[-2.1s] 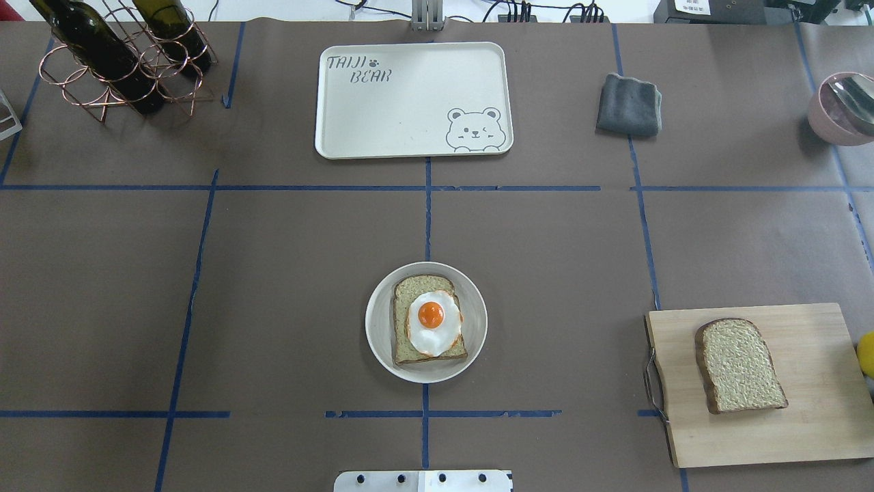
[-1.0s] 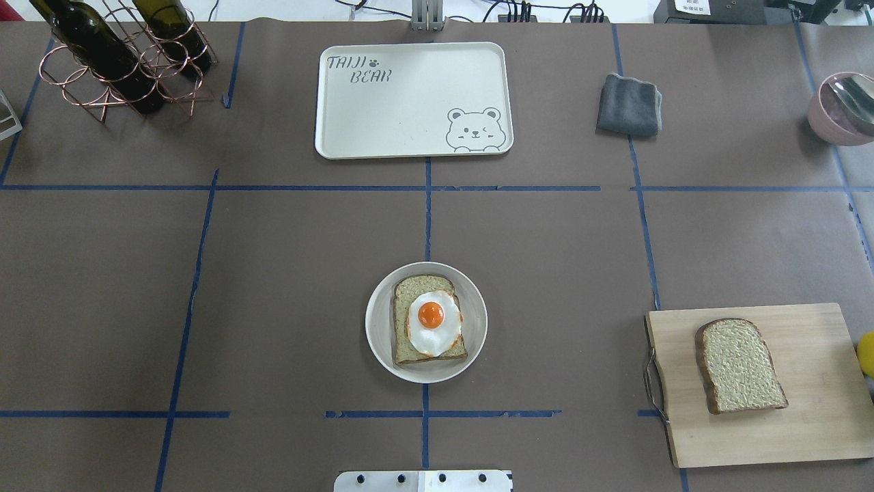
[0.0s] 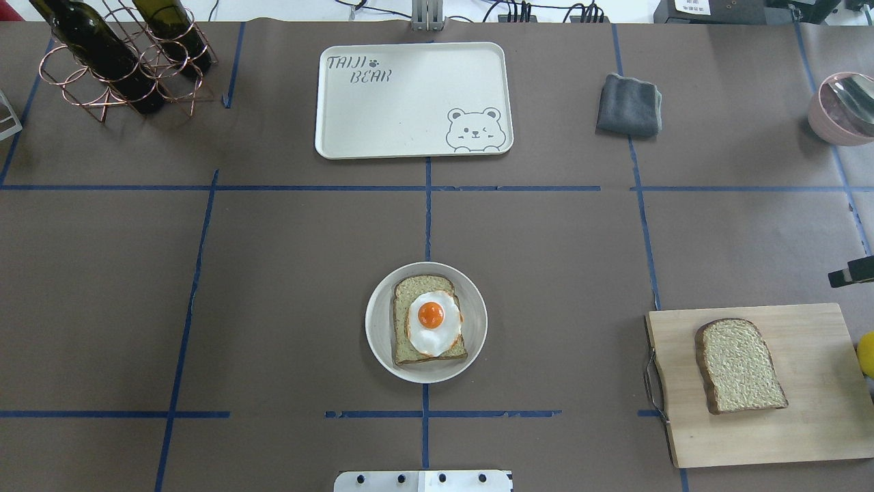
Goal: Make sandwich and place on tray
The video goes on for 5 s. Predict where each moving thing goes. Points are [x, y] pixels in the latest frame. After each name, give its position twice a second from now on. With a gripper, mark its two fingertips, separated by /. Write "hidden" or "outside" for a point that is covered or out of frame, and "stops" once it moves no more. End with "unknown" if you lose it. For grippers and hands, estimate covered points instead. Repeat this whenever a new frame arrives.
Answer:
plain bread slice: [740, 366] [740, 366] [740, 366] [740, 366] [739, 366] [737, 365] [736, 365] [731, 365] [680, 349] [585, 318] [514, 314]
robot's right gripper: [833, 281]/outside [759, 309]/[803, 311] [743, 343]/[784, 343] [746, 352]/[784, 354] [751, 358]/[783, 359] [760, 360]/[768, 361] [759, 359]/[764, 359] [761, 360]/[763, 360] [715, 343]/[717, 343] [600, 310]/[602, 310] [477, 309]/[480, 309]

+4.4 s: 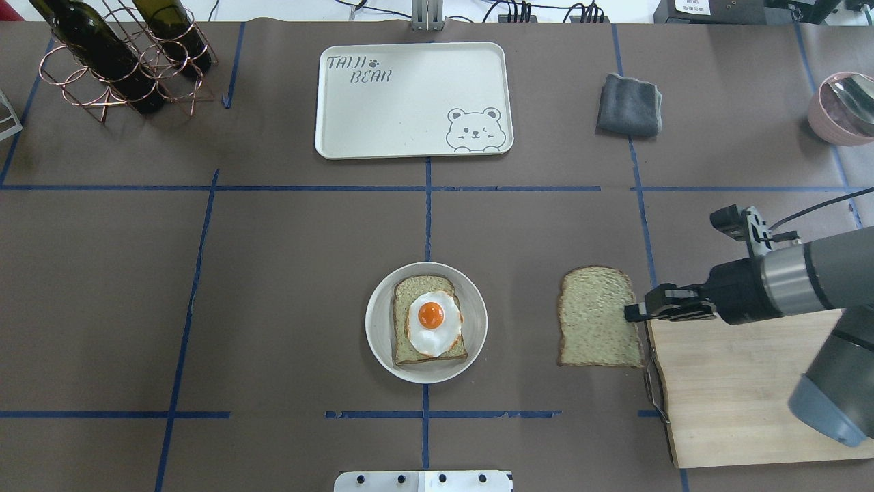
plain bread slice: [599, 318] [528, 315] [456, 311] [423, 310] stops
robot's left gripper: outside outside outside outside outside outside [13, 204]/[40, 210] [215, 240]/[254, 232] [302, 307]/[346, 298] [340, 331]/[369, 326] [356, 333]/[382, 329]
robot's right gripper: [627, 314]/[629, 314] [495, 308]/[497, 309] [455, 307]/[457, 308] [454, 307]/[456, 307] [455, 312]/[459, 313] [447, 301]/[474, 308] [514, 263]/[556, 279] [605, 243]/[645, 264] [641, 248]/[681, 267] stops

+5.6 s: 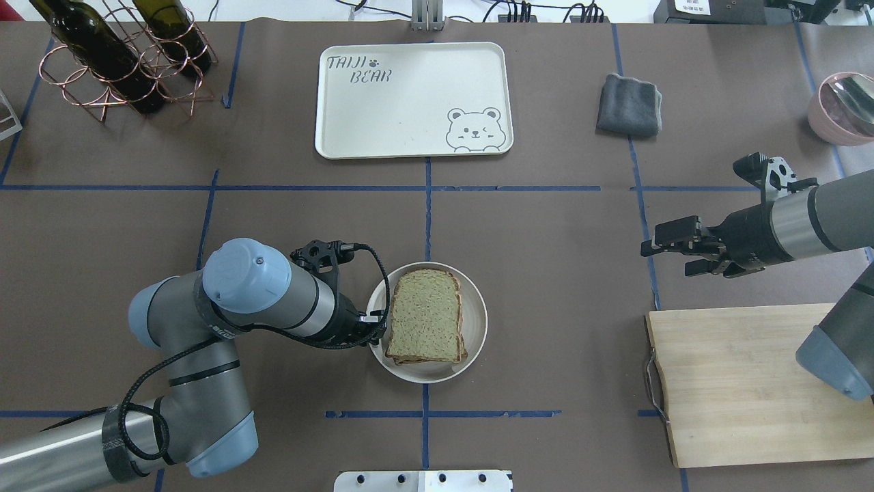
plain bread slice: [426, 316] [433, 317] [433, 296] [429, 223] [429, 145] [422, 107] [413, 91] stops
round white plate: [426, 323] [433, 318] [433, 294] [427, 222] [424, 145] [416, 108] [406, 91] stops
bread slice with egg topping: [427, 320] [434, 320] [434, 298] [429, 226] [429, 149] [422, 111] [413, 95] stops
robot's left gripper: [364, 340]/[380, 338] [378, 337]/[380, 337] [380, 317]/[382, 316] [372, 244]/[374, 243] [377, 166]/[379, 165] [373, 127]/[375, 126] [368, 122]/[370, 121] [373, 120]/[375, 118] [359, 130]/[376, 115] [290, 145]/[311, 136] [124, 143]/[150, 143]
robot's right gripper: [643, 251]/[683, 269] [642, 251]/[683, 269] [645, 253]/[686, 271] [653, 257]/[694, 276] [655, 259]/[696, 277] [654, 258]/[694, 276] [650, 256]/[690, 275] [649, 256]/[690, 275] [652, 254]/[693, 273] [693, 228]/[737, 249] [782, 222]/[832, 231]

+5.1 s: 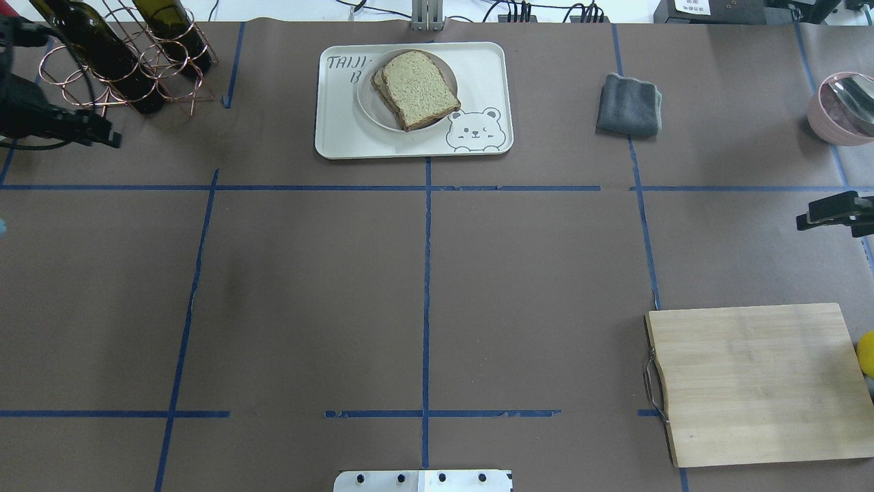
robot's left gripper: [89, 139]/[115, 142] outside outside outside outside outside outside outside stops
robot's right gripper: [803, 225]/[854, 231] outside outside outside outside stops

